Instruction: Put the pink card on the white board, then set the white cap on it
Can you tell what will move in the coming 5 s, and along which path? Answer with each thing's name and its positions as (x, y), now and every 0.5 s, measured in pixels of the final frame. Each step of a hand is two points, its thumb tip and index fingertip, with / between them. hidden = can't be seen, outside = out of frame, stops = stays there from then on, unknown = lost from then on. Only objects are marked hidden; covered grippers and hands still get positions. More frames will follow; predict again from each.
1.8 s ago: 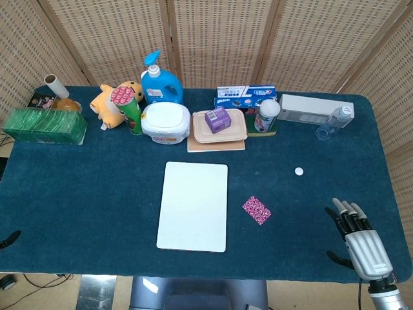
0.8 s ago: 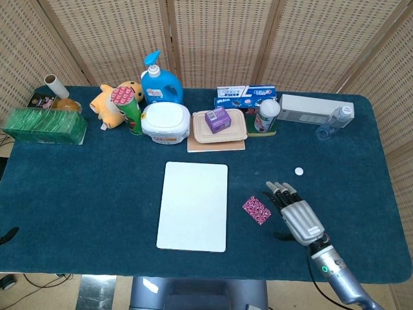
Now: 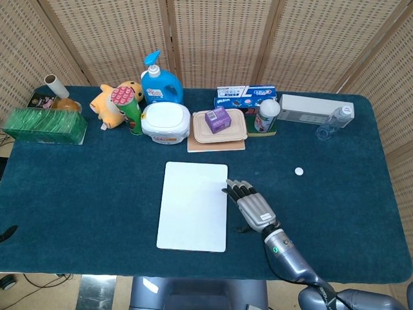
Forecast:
right robot hand: (236, 230)/(222, 190) (243, 224)/(237, 187) (251, 223)/(250, 187) (256, 222)/(259, 191) (257, 223)/(262, 193) (256, 222)/(262, 195) (253, 219)/(261, 197) (249, 219)/(260, 198) stops

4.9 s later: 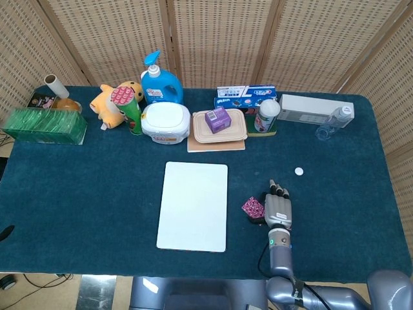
pink patterned card: (256, 211) (258, 210) (256, 208) (235, 204) (202, 203) (188, 207) stops
right robot hand: (248, 217)/(260, 200) (252, 217)/(261, 200) (252, 217)/(259, 198) (232, 214)/(236, 194) (199, 213)/(200, 193) (185, 218)/(185, 191) (207, 206)/(207, 179) (248, 183)/(249, 162) (289, 177)/(292, 160) (297, 177)/(299, 164) (296, 176)/(299, 165)

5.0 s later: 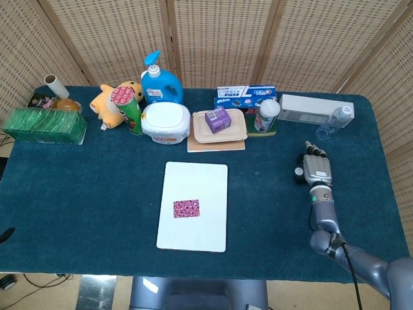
small white cap: (299, 171) (299, 171) (298, 171) (292, 171) (270, 176) (219, 199) (194, 211) (187, 211) stops
right robot hand: (296, 176)/(299, 165) (297, 177)/(300, 165) (298, 176)/(301, 166) (293, 176)/(296, 166) (271, 182)/(272, 171) (220, 205)/(219, 193) (196, 216)/(194, 204) (189, 216)/(187, 205) (187, 217)/(184, 202) (192, 210)/(185, 187) (219, 201)/(211, 165)

